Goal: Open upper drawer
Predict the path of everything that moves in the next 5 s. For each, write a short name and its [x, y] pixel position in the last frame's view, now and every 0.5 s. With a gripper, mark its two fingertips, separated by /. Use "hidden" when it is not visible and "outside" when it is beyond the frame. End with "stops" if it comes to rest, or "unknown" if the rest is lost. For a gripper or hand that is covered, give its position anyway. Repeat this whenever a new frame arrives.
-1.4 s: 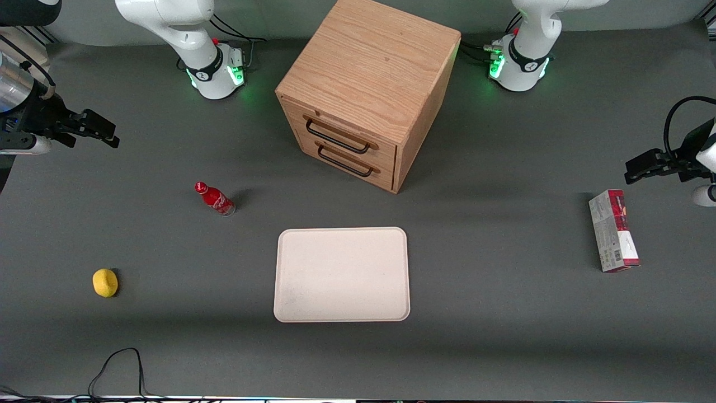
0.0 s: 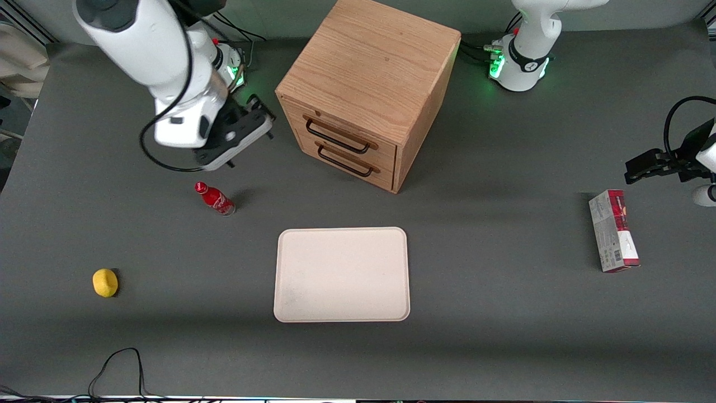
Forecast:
upper wooden drawer with black handle: [364, 87] [364, 87] [364, 87] [364, 87] [364, 87] [353, 107] [334, 143] [323, 163] [318, 172] [314, 179] [314, 179]
gripper: [233, 164]/[268, 138] [288, 151]/[309, 117] [316, 159]/[333, 126] [321, 164]/[338, 133] [321, 171]/[337, 141] [311, 190]/[327, 159] [281, 228]/[301, 198] [246, 254]/[271, 227] [237, 266]/[264, 237] [155, 265]/[194, 241] [97, 188]/[138, 184]

